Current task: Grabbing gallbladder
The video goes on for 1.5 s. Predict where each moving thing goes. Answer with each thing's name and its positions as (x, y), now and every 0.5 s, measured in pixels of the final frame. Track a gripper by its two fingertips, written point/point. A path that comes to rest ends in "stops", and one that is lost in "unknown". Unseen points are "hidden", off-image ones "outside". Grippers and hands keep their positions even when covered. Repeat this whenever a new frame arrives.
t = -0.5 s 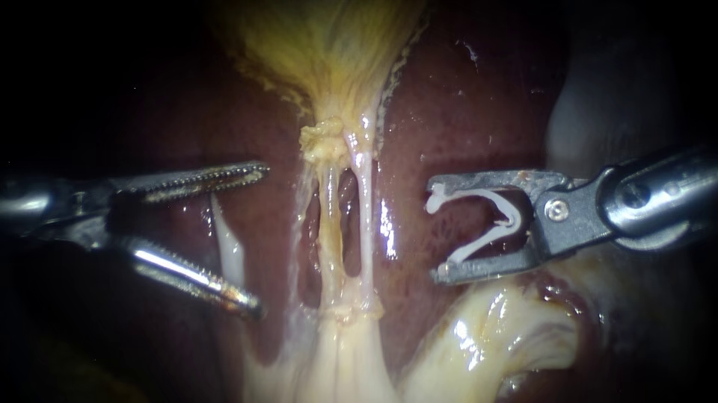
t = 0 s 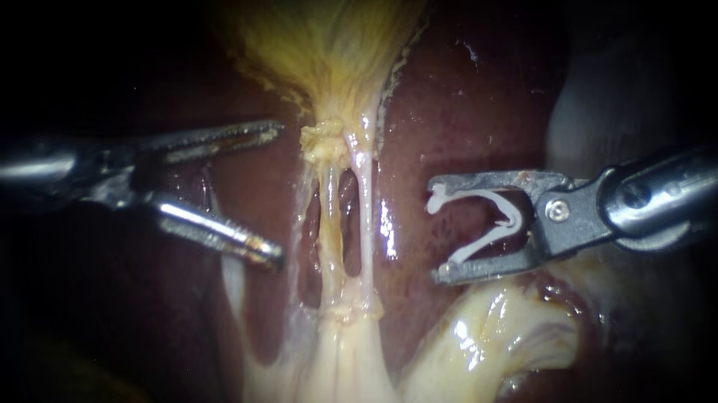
left gripper: (283, 129)/(284, 261) (320, 98)/(335, 181) (335, 130)/(337, 152) (296, 102)/(296, 111)

